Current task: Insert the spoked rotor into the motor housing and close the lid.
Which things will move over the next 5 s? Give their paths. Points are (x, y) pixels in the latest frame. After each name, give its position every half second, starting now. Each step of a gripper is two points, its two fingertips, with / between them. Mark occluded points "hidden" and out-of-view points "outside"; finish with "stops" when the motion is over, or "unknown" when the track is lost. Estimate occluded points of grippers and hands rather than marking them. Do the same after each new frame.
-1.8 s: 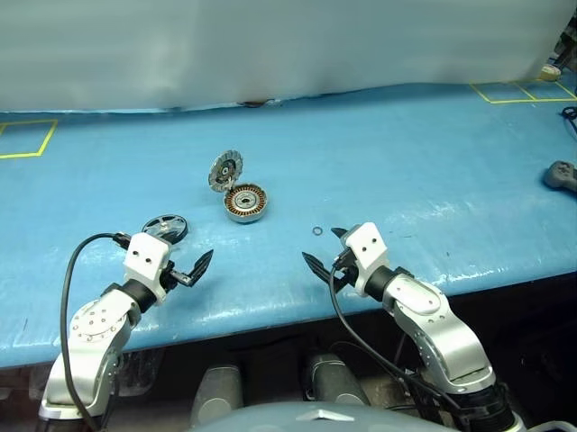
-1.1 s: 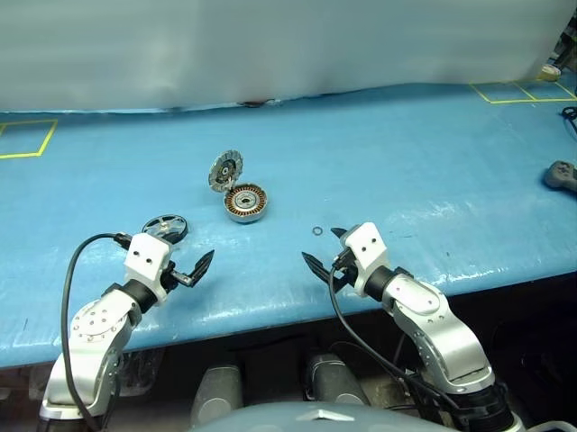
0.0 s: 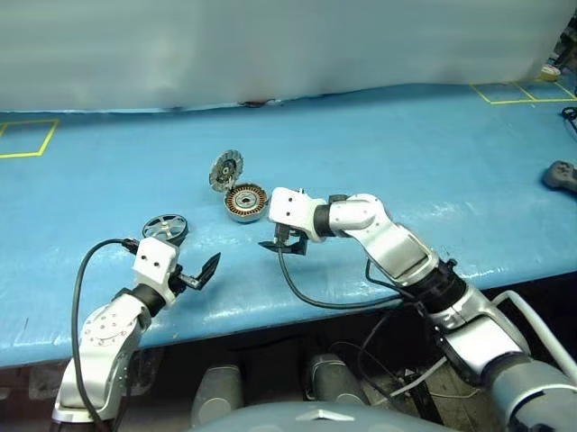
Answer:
motor housing with hinged lid: (238, 189) (237, 189) (236, 189) (233, 190) (229, 191) (229, 191) (229, 191) (230, 192) (231, 192) (230, 197) (229, 205)
left gripper: (186, 235)/(221, 253) (187, 242)/(222, 258) (185, 248)/(220, 263) (183, 253)/(219, 267) (184, 261)/(220, 274) (182, 262)/(219, 275) (183, 258)/(220, 272) (184, 258)/(221, 271) (185, 258)/(223, 270) (187, 255)/(224, 268) (188, 254)/(225, 267)
right gripper: (258, 243)/(273, 205) (268, 243)/(266, 206) (266, 239)/(255, 202) (258, 229)/(248, 193) (252, 226)/(242, 190) (252, 230)/(243, 198) (249, 219)/(244, 208) (250, 218)/(245, 208) (252, 217)/(247, 208) (251, 220)/(246, 212) (252, 229)/(247, 220)

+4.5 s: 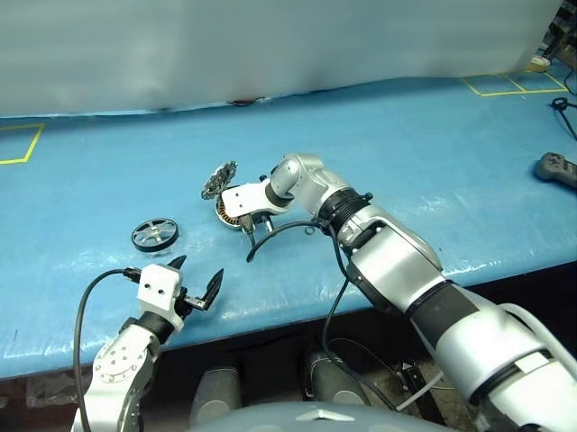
motor housing with hinged lid: (230, 197) (229, 205) (233, 215) (234, 219) (233, 219) (230, 212) stops
left gripper: (187, 255)/(224, 268) (188, 254)/(225, 267) (191, 252)/(227, 266) (192, 252)/(228, 266) (193, 253)/(229, 267) (199, 250)/(234, 266) (201, 250)/(235, 266) (202, 251)/(235, 267) (204, 249)/(237, 266) (202, 255)/(236, 269) (194, 265)/(230, 277)
right gripper: (251, 220)/(246, 212) (252, 229)/(247, 220) (255, 239)/(250, 229) (257, 243)/(252, 234) (258, 246)/(250, 230) (259, 255)/(250, 214) (247, 239)/(250, 199) (270, 221)/(295, 194) (263, 239)/(282, 204) (267, 244)/(262, 207) (270, 223)/(257, 191)

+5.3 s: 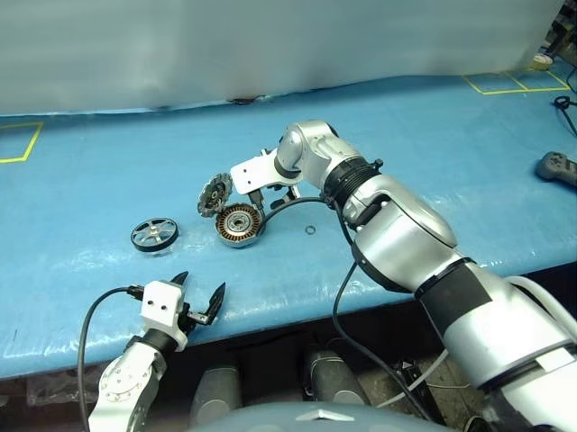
left gripper: (188, 272)/(225, 283) (184, 273)/(222, 282) (181, 273)/(220, 281) (186, 267)/(224, 277) (191, 262)/(227, 274) (195, 257)/(231, 273) (199, 257)/(234, 272) stops

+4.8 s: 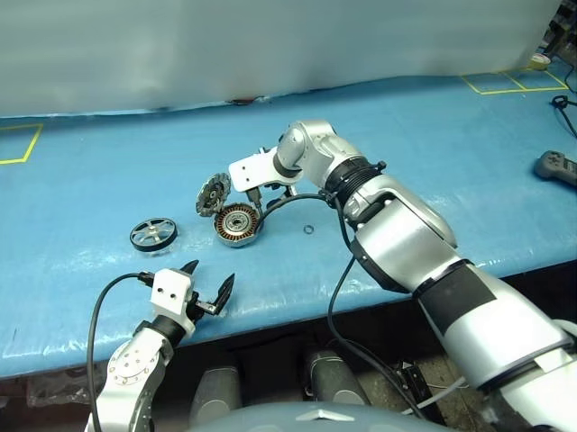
left gripper: (198, 260)/(234, 274) (209, 256)/(243, 271) (216, 255)/(248, 272) (216, 256)/(247, 274) stops
right gripper: (267, 206)/(255, 180) (265, 217)/(258, 180) (273, 213)/(290, 181) (291, 206)/(327, 190) (296, 220)/(331, 207) (307, 225)/(341, 213) (294, 231)/(325, 217) (292, 231)/(321, 219) (295, 231)/(317, 222) (306, 231)/(313, 228) (304, 232)/(310, 229)

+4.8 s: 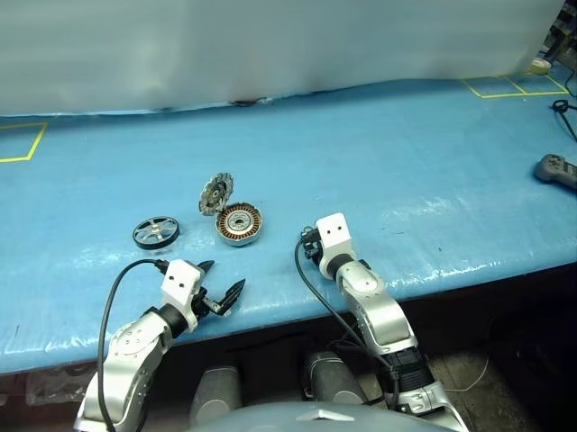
small dark washer ring: (308, 230) (303, 229) (291, 216) (245, 194) (234, 211) (234, 219) stops
left gripper: (215, 261)/(245, 279) (215, 259)/(245, 277) (214, 258)/(244, 276) (212, 258)/(243, 275) (209, 253)/(243, 270) (208, 251)/(241, 270) (207, 253)/(241, 272) (208, 254)/(241, 273) stops
right gripper: (307, 232)/(312, 229) (301, 231)/(307, 228) (289, 218)/(294, 213) (245, 195)/(249, 192) (233, 213)/(237, 209) (233, 221)/(237, 217) stops

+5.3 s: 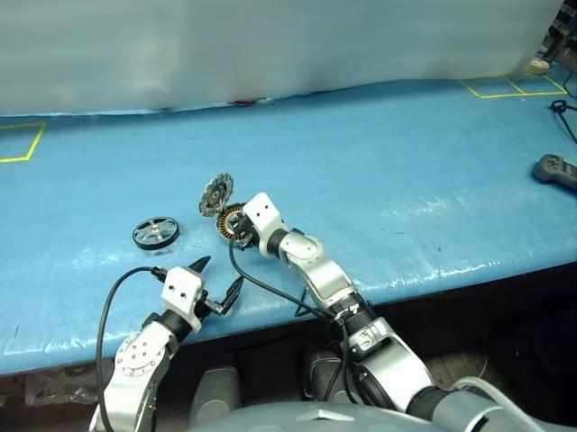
right gripper: (234, 220)/(239, 217) (238, 220)/(243, 217) (238, 220)/(243, 217) (236, 219)/(240, 216) (234, 218)/(239, 214) (234, 221)/(240, 216) (231, 219)/(242, 210) (233, 206)/(243, 195) (235, 229)/(254, 208) (231, 231)/(252, 206) (230, 232)/(252, 208)

